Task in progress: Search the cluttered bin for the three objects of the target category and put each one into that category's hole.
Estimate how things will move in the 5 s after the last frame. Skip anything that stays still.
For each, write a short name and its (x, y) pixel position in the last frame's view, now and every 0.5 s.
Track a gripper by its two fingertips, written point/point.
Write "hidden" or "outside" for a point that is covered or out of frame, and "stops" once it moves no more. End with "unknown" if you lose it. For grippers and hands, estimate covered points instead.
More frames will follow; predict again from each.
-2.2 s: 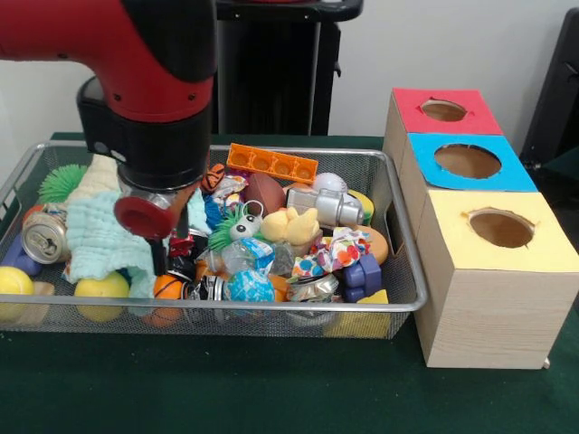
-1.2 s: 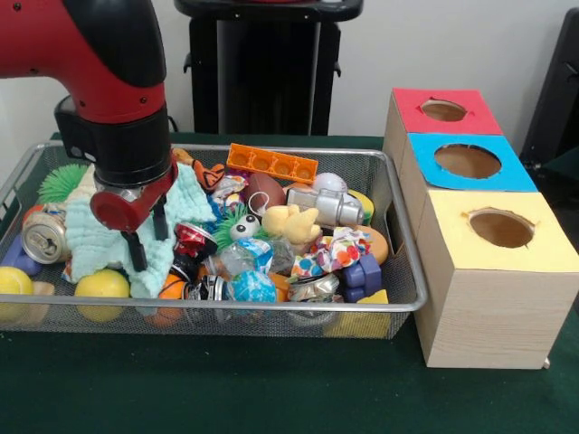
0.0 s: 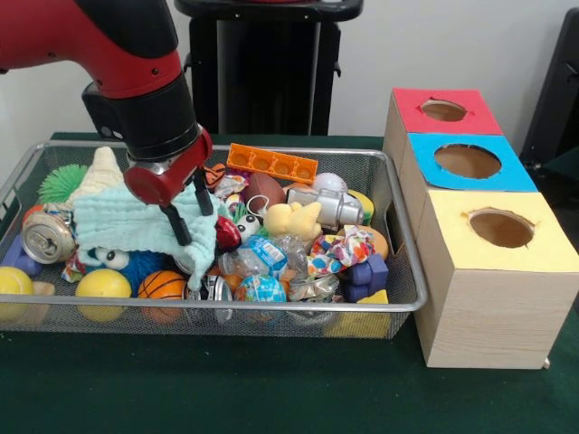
crushed clear plastic bottle with blue label: (267, 258) (276, 257) (284, 255) (284, 255) (284, 255) (284, 255) (290, 254) (296, 251) (296, 250) (292, 249) (286, 246)
mint green cloth: (151, 224) (159, 225) (165, 226) (166, 226) (164, 225) (164, 225) (164, 225) (163, 226) stops
yellow plush duck: (293, 222) (293, 222) (293, 222) (293, 222) (293, 222) (293, 222) (290, 222) (289, 219) (289, 217) (281, 214) (270, 209)
gripper: (205, 220)/(190, 242) (224, 220)/(209, 242) (242, 221)/(229, 243) (246, 225)/(234, 247) (256, 223)/(244, 244) (279, 230)/(269, 250) (310, 238)/(304, 257) (327, 245)/(323, 265) (321, 247)/(318, 267) (310, 244)/(307, 264) (288, 236)/(283, 254)

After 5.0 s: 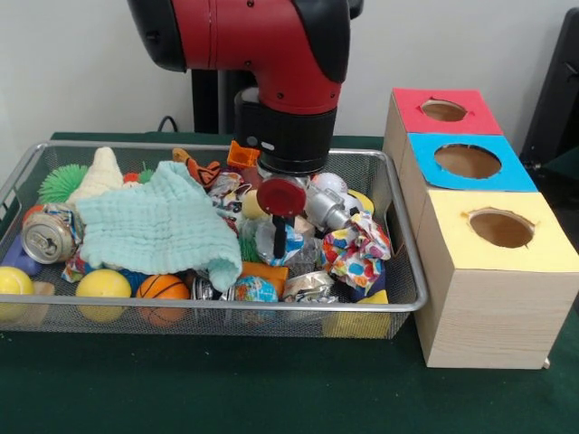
crushed clear plastic bottle with blue label: (286, 246) (275, 243) (275, 243) (316, 223) (344, 169) (341, 121) (372, 95) (424, 88) (444, 95) (446, 118) (445, 136)
yellow plush duck: (270, 209) (256, 207) (255, 207) (280, 199) (293, 257) stops
gripper: (288, 236)/(283, 254) (270, 240)/(265, 250) (268, 241)/(263, 250) (314, 218)/(308, 226) (342, 165)/(332, 171) (332, 109)/(319, 113) (368, 89)/(355, 92) (424, 82)/(411, 84) (444, 86)/(431, 88) (445, 114)/(431, 116) (444, 135)/(430, 137)

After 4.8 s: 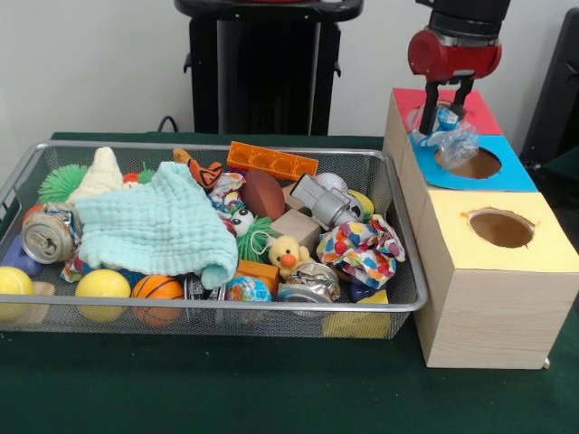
crushed clear plastic bottle with blue label: (444, 135) (447, 138) (453, 134) (469, 134) (460, 159) hidden hidden hidden hidden hidden hidden
gripper: (443, 130)/(430, 131) (445, 134)/(432, 136) (451, 130)/(439, 132) (468, 130)/(453, 131) (476, 147)/(453, 148) (474, 151)/(452, 153) (480, 140)/(457, 141) (452, 128)/(423, 127) (371, 144)/(336, 142) (312, 156)/(274, 152) (255, 164)/(214, 159)

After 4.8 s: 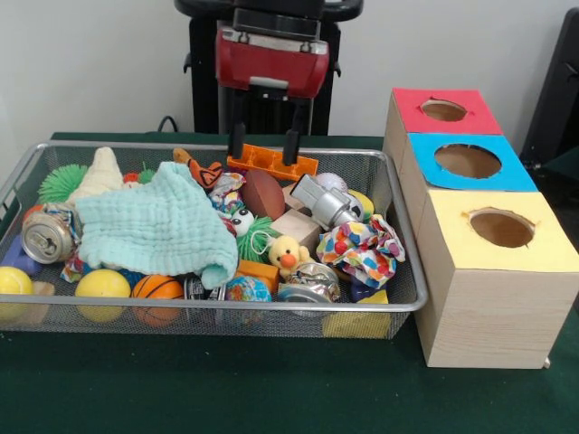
mint green cloth: (157, 227) (157, 227) (157, 227) (158, 228) (160, 231) (162, 231) (174, 229) (199, 225) (220, 219) (233, 210) (240, 201)
gripper: (274, 160)/(233, 155) (228, 172)/(186, 168) (210, 196)/(172, 194) (210, 222)/(174, 224) (215, 231)/(181, 234) (199, 234)/(195, 235) (211, 234)/(211, 234) (217, 217)/(217, 217) (243, 187)/(243, 187) (258, 160)/(258, 160) (258, 142)/(258, 142)

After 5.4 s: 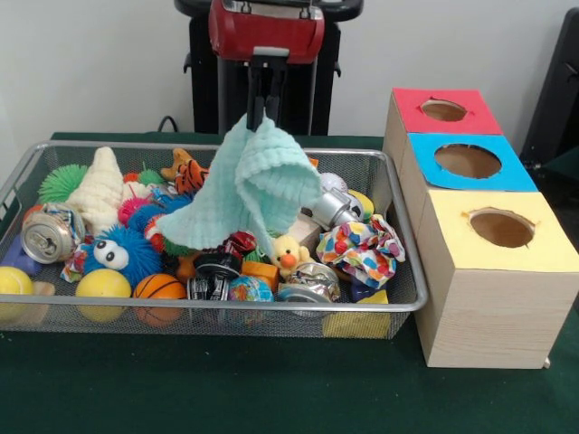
mint green cloth: (244, 189) (246, 185) (247, 252) stops
orange striped plush tiger: (192, 173) (192, 173) (192, 173) (192, 173) (192, 173) (192, 173) (191, 174) (187, 175) (185, 174) (184, 171) (178, 167)
crumpled polka-dot paper: hidden hidden (226, 190) (226, 190) (226, 190) (226, 190) (224, 191) (218, 192) (212, 192) (208, 189) (202, 188)
gripper: (259, 123)/(259, 123) (277, 121)/(242, 120) (285, 121)/(248, 121) (251, 147)/(215, 147) (201, 179)/(166, 180) (222, 205)/(191, 208) (228, 217)/(200, 220) (219, 217)/(191, 219) (214, 212)/(186, 214) (208, 200)/(179, 202) (189, 187)/(160, 187)

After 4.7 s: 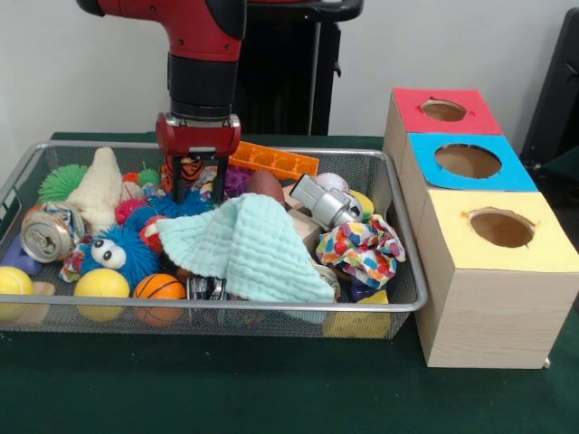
orange striped plush tiger: (183, 169) (175, 166) (170, 166) (167, 176) (164, 181) (161, 182) (160, 181) (158, 179) (155, 174) (153, 166) (154, 159)
crumpled polka-dot paper: (206, 188) (199, 187) (194, 187) (187, 195) (178, 199) hidden hidden hidden hidden (145, 192) (145, 187)
gripper: (209, 201)/(180, 203) (192, 188)/(162, 188) (181, 187)/(151, 187) (179, 208)/(149, 209) (173, 217)/(144, 216) (170, 217)/(141, 217) (163, 214)/(135, 213) (159, 212)/(130, 210) (151, 207)/(122, 205) (138, 193)/(109, 189) (116, 176)/(87, 171)

